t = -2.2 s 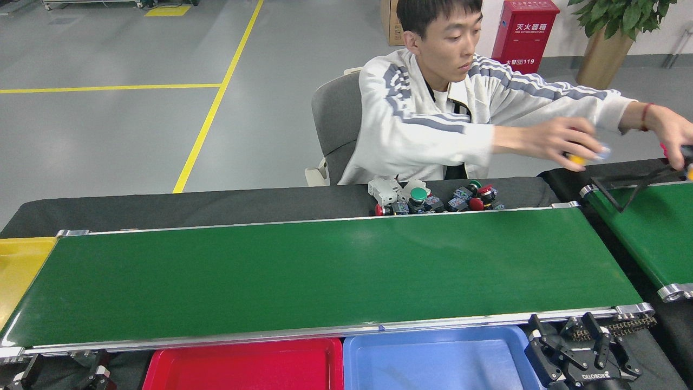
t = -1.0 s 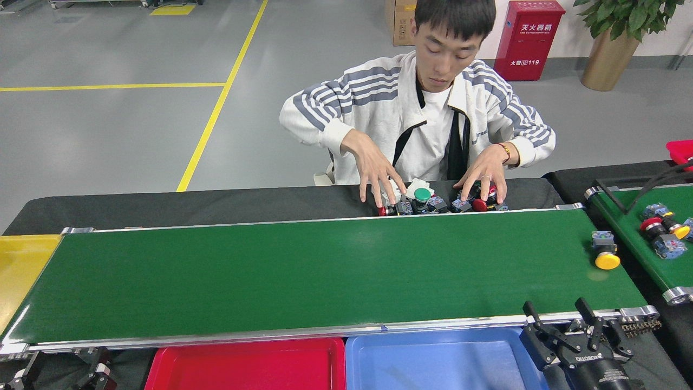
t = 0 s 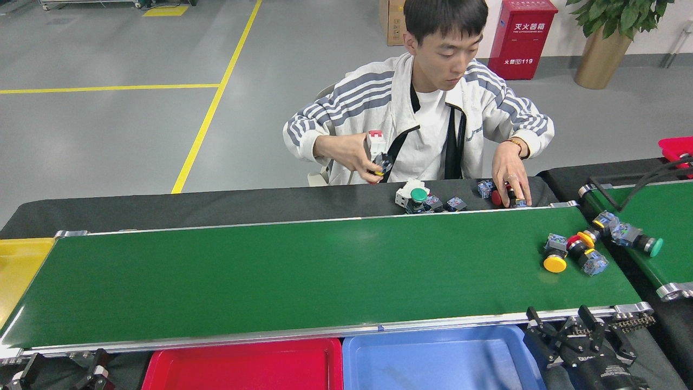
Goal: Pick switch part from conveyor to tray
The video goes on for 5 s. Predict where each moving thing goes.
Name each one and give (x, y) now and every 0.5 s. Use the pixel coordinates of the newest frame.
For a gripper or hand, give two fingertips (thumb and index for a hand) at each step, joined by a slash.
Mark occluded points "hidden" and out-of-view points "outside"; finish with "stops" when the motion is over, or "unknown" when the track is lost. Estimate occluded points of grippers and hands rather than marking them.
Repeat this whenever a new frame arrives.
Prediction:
yellow push-button switch: (556, 253) (537, 256) (519, 257) (493, 254) (459, 254) (316, 343) (272, 389) (272, 389) (273, 389) (273, 389) hidden
red push-button switch: (587, 255) (567, 259) (549, 261) (529, 259) (508, 256) (483, 258) (461, 259) (440, 260) (418, 261) (385, 261) (354, 263)
yellow push-button switch: (598, 229) (575, 228) (558, 230) (540, 231) (521, 232) (501, 233) (480, 234) (461, 235) (441, 236) (420, 237) (397, 238)
green push-button switch: (637, 239) (597, 270) (579, 273) (558, 275) (537, 276) (516, 278) (492, 279) (470, 280) (449, 280) (399, 285) (280, 345)
red push-button switch: (505, 197) (626, 123) (688, 235) (664, 262) (635, 270) (617, 277) (594, 279) (573, 281) (552, 282) (530, 283) (504, 283)
white circuit breaker: (376, 146) (555, 121) (671, 210) (663, 231) (640, 235) (589, 249) (555, 254) (536, 255) (515, 256) (493, 256) (469, 257)
green push-button switch: (492, 190) (622, 115) hidden hidden (683, 224) (656, 239) (613, 252) (594, 253) (572, 255) (551, 257) (526, 257)
red push-button switch: (378, 170) (556, 146) hidden hidden (687, 240) (662, 233) (630, 238) (596, 252) (575, 253) (555, 253) (531, 253)
green push-button switch: (418, 200) (420, 202) (424, 202) (427, 200) (430, 199) (482, 188) (676, 155) hidden (682, 254) (627, 261) (585, 269)
white circuit breaker: (412, 194) (414, 194) (417, 194) (417, 194) (418, 195) (473, 188) (669, 178) (677, 231) (655, 233) (632, 239) (606, 247)
green push-button switch: (433, 204) (435, 205) (438, 205) (439, 205) (440, 206) (496, 197) (680, 173) hidden hidden (677, 246) (656, 263)
red push-button switch: (518, 196) (519, 195) (522, 196) (505, 199) (486, 202) (527, 191) (691, 163) hidden (690, 215) (670, 220) (645, 224)
green push-button switch: (456, 204) (458, 205) (462, 206) (462, 206) (461, 206) (445, 206) (440, 206) (441, 206) (440, 206) (436, 205) (534, 161)
red push-button switch: hidden hidden hidden hidden hidden hidden hidden hidden hidden (455, 207) (544, 171)
left gripper: (38, 355)/(102, 351) (43, 353)/(107, 350) (45, 351)/(108, 349) (48, 350)/(111, 348) (51, 349)/(114, 348) (51, 348)/(113, 347) (50, 348)/(113, 347) (51, 348)/(114, 347) (51, 348)/(114, 347) (51, 348)/(114, 347) (84, 326)/(142, 328)
right gripper: (531, 309)/(583, 308) (511, 273)/(562, 276) (496, 263)/(545, 267) (477, 260)/(518, 261) (449, 262)/(481, 258) (347, 330)/(372, 308) (441, 306)/(488, 299) (475, 293)/(525, 294) (427, 281)/(464, 276) (388, 289)/(412, 280) (380, 312)/(418, 298)
human hand on the left: (375, 147)/(382, 170) (556, 121)/(573, 142) (671, 184)/(682, 210) (565, 191)/(567, 216) (432, 187)/(426, 211) (481, 175)/(482, 200) (670, 151)/(684, 182) (633, 177)/(637, 208) (435, 156)/(431, 171) (411, 189)/(411, 199) (411, 190)/(413, 200)
human hand on the right: (497, 190)/(507, 206) (618, 128)/(636, 151) outside outside (452, 183)/(465, 199) (460, 191)/(467, 204) outside outside (440, 188)/(455, 203) (434, 194)/(425, 212) (531, 167)/(542, 178)

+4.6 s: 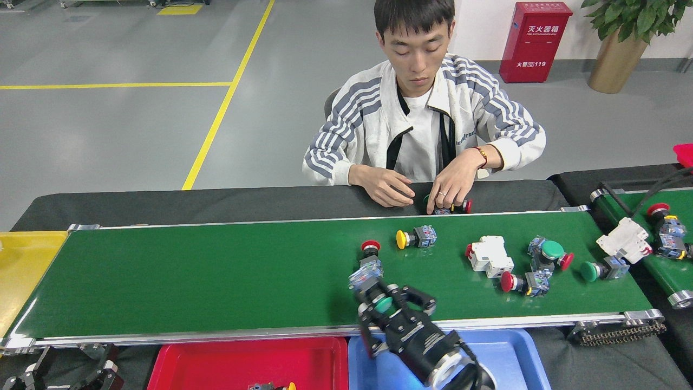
red push-button switch: (370, 261) (351, 264) (330, 265) (308, 265) (285, 266) (267, 281) (250, 355) (245, 389) stops
yellow push-button switch: (417, 237) (393, 238) (373, 238) (352, 239) (330, 240) (311, 241) (296, 241) (276, 242) (252, 244) (231, 245) (209, 246)
green push-button switch: (371, 291) (258, 358) (235, 372) hidden hidden (235, 370) stops
red push-button switch: (525, 283) (499, 284) (477, 284) (455, 284) (430, 283) (411, 280) (345, 334) (294, 380) (286, 388) stops
white circuit breaker: (489, 257) (464, 257) (444, 258) (421, 258) (399, 255) (379, 254) (363, 255) (343, 256) (318, 258) (296, 259) (273, 260)
green push-button switch: (547, 257) (522, 258) (500, 259) (477, 259) (449, 256) (427, 255) (412, 258) (391, 259) (366, 260) (343, 261) (319, 262)
red push-button switch: (551, 253) (527, 253) (506, 254) (484, 255) (461, 256) (442, 257) (428, 258) (408, 258) (383, 259) (360, 260) (338, 260)
green push-button switch: (604, 269) (580, 270) (559, 271) (537, 272) (513, 273) (493, 274) (477, 276) (456, 276) (431, 276) (408, 277) (385, 278)
white circuit breaker: (625, 242) (601, 248) (581, 250) (560, 251) (537, 252) (518, 254) (504, 255) (483, 255) (460, 255) (438, 256) (416, 257)
green push-button switch: (672, 247) (652, 267) (628, 285) (604, 290) (580, 291) (559, 293) (543, 296) (522, 297) (496, 297) (472, 297) (464, 304)
red push-button switch: (666, 221) (640, 225) (621, 238) (604, 244) (583, 247) (565, 249) (551, 252) (531, 252) (508, 252) (486, 252) (464, 253)
green push-button switch: (433, 204) (557, 151) (661, 209) (676, 240) (642, 258) (608, 276) (591, 285) (570, 284) (544, 284) (521, 285) (498, 285)
red push-button switch: (455, 207) (565, 162) (661, 197) (666, 214) (645, 219) (612, 222) (574, 226) (548, 226) (525, 225) (505, 226) (484, 226)
left gripper: (51, 348)/(114, 347) (92, 321)/(149, 324) (221, 296)/(272, 309) (262, 279)/(310, 292) (261, 270)/(300, 275) (248, 283)/(282, 287) (226, 326)/(257, 348) (145, 342)/(195, 352) (160, 296)/(211, 303) (229, 282)/(269, 308) (216, 285)/(264, 291)
right gripper: (362, 298)/(386, 285) (384, 315)/(426, 301) (449, 304)/(500, 300) (442, 290)/(493, 287) (412, 284)/(453, 277) (396, 281)/(426, 273) (336, 342)/(356, 312) (362, 332)/(400, 309) (436, 302)/(488, 299) (423, 303)/(476, 297) (432, 306)/(481, 301)
human hand on the left: (414, 194)/(413, 203) (410, 189)/(413, 199) (409, 187)/(413, 199) (382, 182)/(390, 189) (363, 180)/(372, 185) (361, 161)/(368, 166) (351, 143)/(357, 151) (337, 136)/(342, 143) (325, 131)/(331, 137) stops
human hand on the right: (435, 195)/(429, 212) (553, 160)/(569, 170) (655, 180)/(669, 193) (549, 182)/(560, 188) (461, 169)/(471, 175) (396, 150)/(401, 161) (350, 139)/(352, 150) (327, 131)/(331, 142) (312, 126)/(316, 137) stops

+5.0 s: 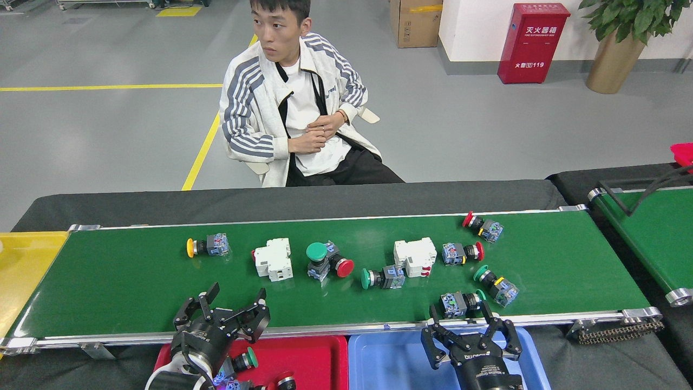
yellow push-button switch: (208, 246) (187, 247) (167, 247) (147, 247) (122, 250) (96, 253) (80, 251) (62, 250) (37, 259) stops
white circuit breaker: (272, 260) (250, 260) (234, 259) (229, 257) (297, 268) (394, 348) (402, 376) (396, 386) stops
green push-button switch: (317, 262) (294, 263) (275, 263) (262, 265) (259, 273) (238, 276) (219, 276) (199, 276) (176, 276) (158, 272) (137, 273)
red push-button switch: (337, 260) (313, 261) (293, 262) (274, 262) (257, 257) (233, 257) (216, 257) (197, 257) (174, 258) (152, 257) (132, 258)
green push-button switch: (383, 278) (359, 280) (337, 280) (316, 281) (292, 281) (263, 285) (244, 285) (223, 285) (199, 286) (178, 287) (196, 290)
white circuit breaker: (415, 257) (392, 258) (372, 258) (352, 259) (329, 260) (302, 262) (284, 263) (264, 264) (241, 264) (217, 265) (207, 262)
green push-button switch: (463, 304) (451, 304) (380, 325) (308, 355) (289, 370) stops
red push-button switch: (462, 253) (440, 254) (420, 255) (400, 256) (376, 257) (351, 258) (333, 258) (313, 259) (291, 260) (267, 262) (251, 261)
green push-button switch: (496, 285) (475, 283) (453, 285) (431, 287) (405, 288) (379, 289) (359, 291) (338, 292) (313, 293) (288, 294) (266, 295)
red push-button switch: (483, 226) (462, 228) (443, 228) (425, 229) (402, 230) (378, 231) (362, 231) (344, 232) (322, 233) (299, 234) (280, 235)
left gripper: (215, 285)/(263, 289) (221, 271)/(267, 273) (210, 262)/(250, 262) (207, 255)/(245, 253) (264, 265)/(315, 271) (373, 328)/(410, 362) (244, 326)/(290, 343) (150, 308)/(203, 313) (158, 287)/(206, 295) (153, 279)/(201, 288) (176, 289)/(211, 291)
right gripper: (433, 307)/(482, 301) (428, 300)/(472, 291) (365, 331)/(392, 308) (315, 369)/(335, 322) (415, 333)/(461, 319) (518, 322)/(572, 319) (533, 322)/(589, 323) (531, 323)/(587, 325) (526, 323)/(581, 324) (521, 323)/(576, 321) (519, 323)/(574, 320)

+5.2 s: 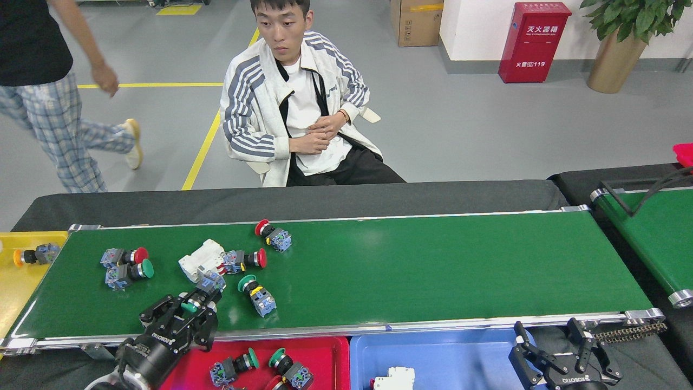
green push-button switch: (129, 274) (108, 274) (85, 275) (60, 276) (31, 285) (3, 307) (2, 308) (2, 308) (2, 308) (7, 301) (8, 301)
red push-button switch: (125, 258) (104, 258) (82, 259) (57, 258) (33, 263) (11, 274) (13, 273) (13, 273) (13, 273) (17, 270) (17, 269)
green push-button switch: (204, 291) (257, 361) (263, 368) (263, 368) (262, 368) (260, 367) (261, 367) (262, 367) (262, 367) hidden (266, 367)
white circuit breaker: (202, 261) (182, 262) (158, 263) (133, 264) (114, 262) (105, 252) (153, 243) (288, 241) (429, 344) (467, 364) (469, 365)
red push-button switch: (245, 260) (223, 261) (201, 262) (176, 263) (157, 260) (143, 253) (136, 253) (131, 252) (110, 253) (94, 252) (74, 253)
green push-button switch: (258, 296) (234, 296) (209, 298) (183, 299) (169, 296) (163, 292) (139, 292) (119, 292) (95, 295) (75, 294) (53, 293)
red push-button switch: (273, 235) (253, 236) (232, 237) (208, 238) (187, 239) (165, 241) (149, 239) (140, 236) (118, 237) (101, 236) (82, 235)
left gripper: (185, 294)/(215, 292) (227, 343)/(245, 377) (112, 339)/(166, 339) (98, 295)/(151, 289) (91, 277)/(140, 269) (85, 265)/(131, 256) (133, 257)/(165, 256) (262, 254)/(289, 263) (398, 336)/(427, 368) (300, 295)/(348, 321) (88, 317)/(144, 321)
right gripper: (518, 323)/(573, 320) (509, 321)/(564, 316) (501, 316)/(556, 309) (500, 317)/(554, 309) (500, 316)/(554, 309) (500, 316)/(554, 309) (501, 316)/(555, 308) (501, 315)/(556, 308) (531, 309)/(587, 305) (539, 308)/(596, 305) (536, 309)/(594, 305)

